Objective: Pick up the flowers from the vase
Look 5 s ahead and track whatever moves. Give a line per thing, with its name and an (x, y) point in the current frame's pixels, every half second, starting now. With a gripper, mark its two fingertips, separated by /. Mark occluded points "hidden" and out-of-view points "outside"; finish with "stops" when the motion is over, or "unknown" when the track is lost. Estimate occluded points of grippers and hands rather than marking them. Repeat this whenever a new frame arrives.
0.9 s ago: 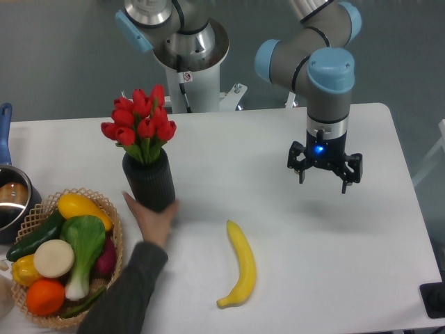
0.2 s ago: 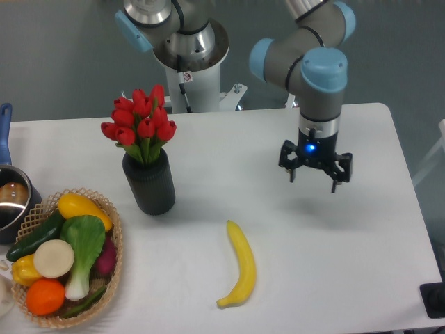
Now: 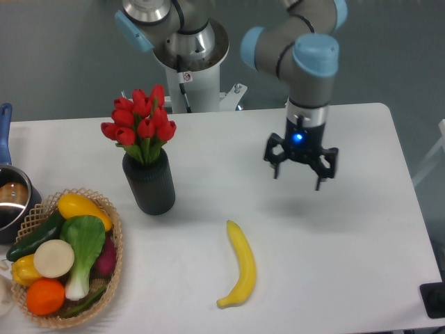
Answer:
red tulip bouquet: (141, 125) (141, 125) (141, 125) (141, 125) (125, 126) (121, 132) (115, 137) (108, 132) (104, 122) (115, 109) (131, 96)
black cylindrical vase: (149, 182) (149, 182) (149, 182) (149, 182) (144, 175) (143, 175) (140, 175) (138, 173) stops
gripper: (313, 185)/(275, 175) (258, 172)/(220, 156) (226, 162)/(192, 145) (193, 154)/(161, 134) (163, 158)/(134, 132) (153, 160)/(134, 141) (140, 149)/(140, 149) (135, 141)/(135, 141) (128, 129)/(128, 129) (131, 119)/(131, 119) (141, 98)/(141, 98)

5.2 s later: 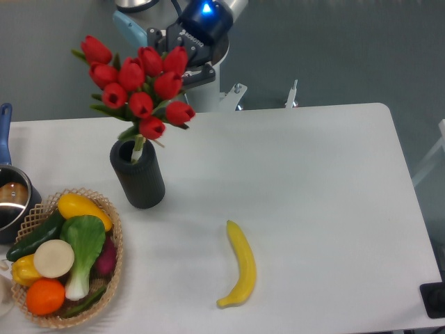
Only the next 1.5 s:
red tulip bouquet: (138, 90) (205, 108) (272, 163) (311, 190)
gripper: (154, 96)/(154, 96) (223, 107)/(223, 107) (291, 142)/(291, 142) (331, 173)/(331, 173)

